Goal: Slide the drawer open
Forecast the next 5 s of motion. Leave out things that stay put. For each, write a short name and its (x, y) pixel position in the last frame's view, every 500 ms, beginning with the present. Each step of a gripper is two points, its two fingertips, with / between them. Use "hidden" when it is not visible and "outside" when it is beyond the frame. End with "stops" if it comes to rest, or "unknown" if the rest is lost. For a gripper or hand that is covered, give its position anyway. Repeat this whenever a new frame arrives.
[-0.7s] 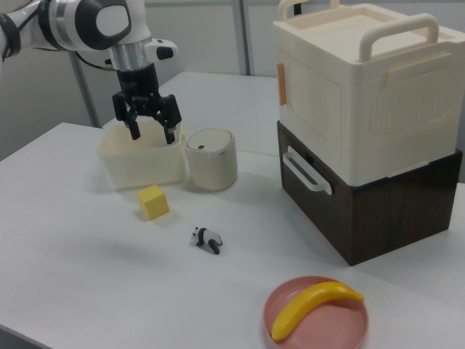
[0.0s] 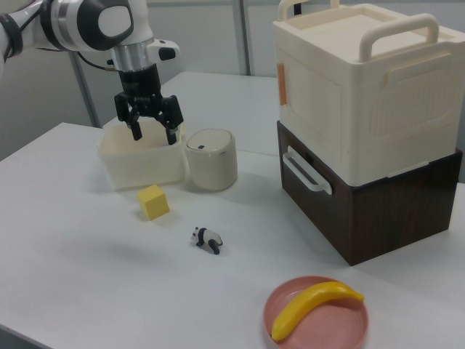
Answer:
dark wooden drawer with white handle: (347, 163) (347, 163) (347, 163) (347, 163) (347, 163) (347, 163) (347, 163) (346, 163) (344, 164) (339, 166) (325, 171)
gripper: (173, 144)/(142, 141) (168, 142)/(136, 139) (168, 142)/(136, 139) (189, 148)/(152, 150) (236, 152)/(199, 163) (278, 163)/(246, 181) (295, 164)/(270, 184) (301, 171)/(287, 184) (299, 173)/(295, 177) (288, 177)/(284, 181) (259, 186)/(255, 190)

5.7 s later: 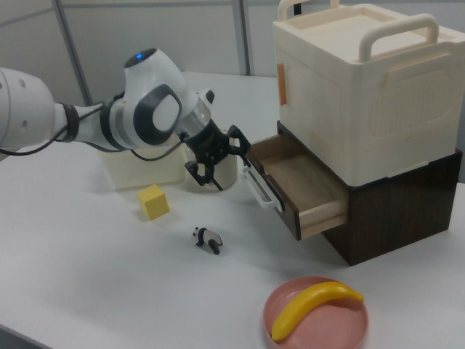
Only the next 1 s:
gripper: (249, 166)/(224, 188) (196, 151)/(164, 165) (172, 156)/(140, 159)

